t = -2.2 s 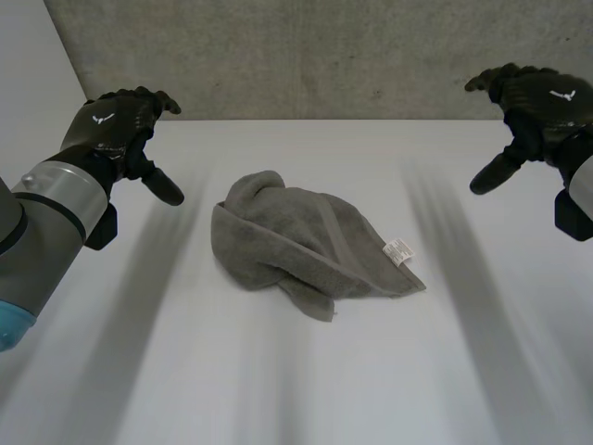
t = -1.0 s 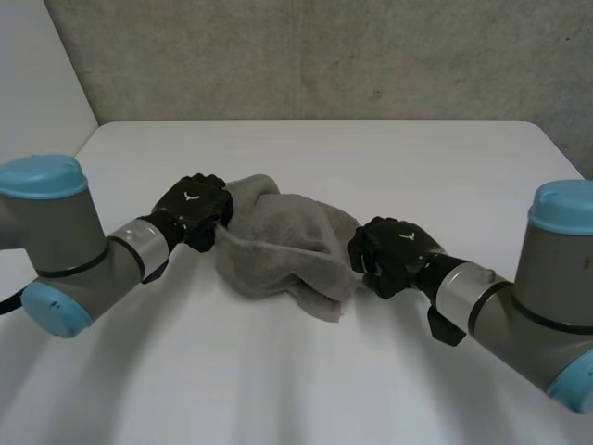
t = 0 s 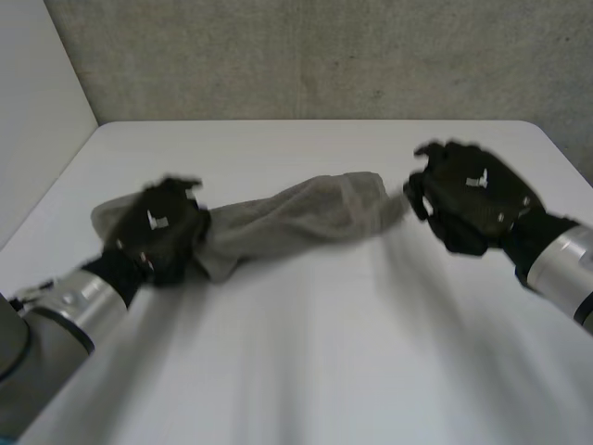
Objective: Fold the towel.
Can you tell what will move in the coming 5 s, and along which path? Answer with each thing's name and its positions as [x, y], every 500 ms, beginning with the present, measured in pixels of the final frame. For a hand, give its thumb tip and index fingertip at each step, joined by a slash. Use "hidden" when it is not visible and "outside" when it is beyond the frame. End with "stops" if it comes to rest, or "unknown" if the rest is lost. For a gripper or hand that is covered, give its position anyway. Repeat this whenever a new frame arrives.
gray towel: [250, 222] [254, 230] [257, 237] [260, 247] [281, 258] [287, 261] [291, 257] stops
left robot hand: [193, 254]/[202, 237] [198, 261]/[209, 242] [197, 268]/[208, 248] [185, 288]/[195, 262] [226, 345]/[247, 285] [241, 329]/[259, 273] [210, 284]/[215, 256] [195, 291]/[199, 266] [206, 318]/[213, 293] [214, 319]/[223, 295] [182, 272]/[190, 252]
right robot hand: [432, 221]/[422, 216] [390, 266]/[370, 226] [365, 289]/[341, 232] [405, 241]/[396, 227] [445, 255]/[434, 240] [452, 251]/[442, 235] [455, 247]/[445, 232] [457, 243]/[448, 228] [457, 246]/[446, 230] [455, 250]/[444, 234] [456, 235]/[444, 219]

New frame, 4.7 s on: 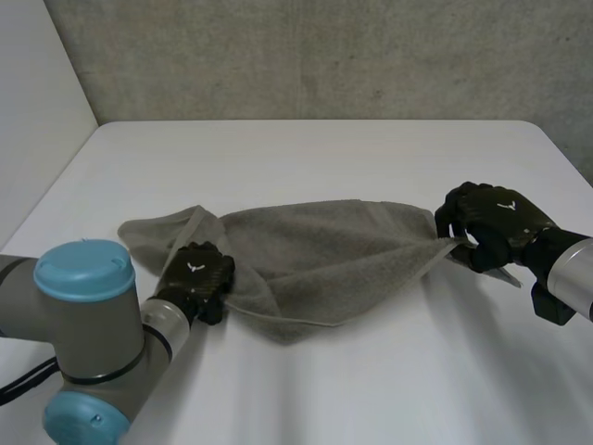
gray towel: [292, 262] [296, 256] [297, 194] [296, 125] [300, 171] [303, 217] [303, 224] [303, 222] [302, 220] [300, 226] [298, 232]
left robot hand: [217, 315]/[226, 292] [158, 243]/[165, 226] [121, 127]/[126, 113] [120, 55]/[125, 40] [127, 147]/[133, 133] [135, 240]/[140, 226] [118, 248]/[123, 234] [96, 235]/[99, 221] [73, 222]/[75, 208] [93, 221]/[99, 190] [112, 220]/[124, 172]
right robot hand: [454, 251]/[443, 235] [458, 224]/[445, 208] [461, 208]/[446, 192] outside outside [480, 284]/[470, 270] [493, 267]/[483, 253] [509, 246]/[500, 232] [525, 225]/[516, 211] [515, 216]/[498, 185] [504, 207]/[481, 158]

